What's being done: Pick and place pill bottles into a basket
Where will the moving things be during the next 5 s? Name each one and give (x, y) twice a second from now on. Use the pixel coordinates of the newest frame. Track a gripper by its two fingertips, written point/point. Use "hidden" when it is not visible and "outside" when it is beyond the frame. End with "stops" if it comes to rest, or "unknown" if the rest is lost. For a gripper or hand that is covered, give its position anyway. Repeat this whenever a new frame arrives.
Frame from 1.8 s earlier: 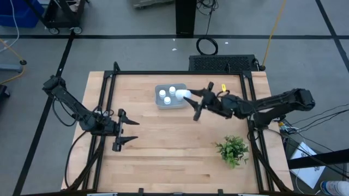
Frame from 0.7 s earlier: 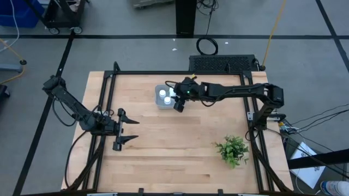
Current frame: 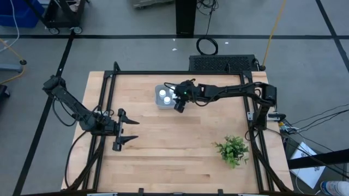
robot's left gripper: (139, 124)/(138, 136) (139, 124)/(138, 136) (139, 124)/(138, 136) (139, 124)/(138, 136) (139, 124)/(138, 136) (140, 123)/(139, 135) (140, 124)/(140, 132) (140, 122)/(140, 123) (143, 129)/(143, 131) (143, 130)/(143, 132) (145, 125)/(145, 127)
robot's right gripper: (174, 98)/(176, 93) (173, 98)/(176, 94) (172, 100)/(175, 96) (172, 101)/(174, 97) (171, 102)/(173, 97) (169, 100)/(171, 94) (172, 110)/(172, 110) (188, 124)/(188, 124) (199, 132)/(199, 132) (206, 138)/(206, 138) (210, 136)/(210, 135)

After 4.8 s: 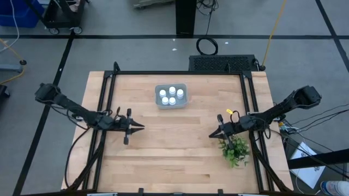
robot's left gripper: (145, 127)/(145, 129) (146, 123)/(146, 124) (143, 115)/(143, 116) (139, 112)/(139, 114) (136, 109)/(136, 111) stops
robot's right gripper: (209, 138)/(209, 137) (211, 133)/(211, 133) (214, 127)/(214, 126) (218, 124)/(218, 124) (219, 120)/(219, 119) stops

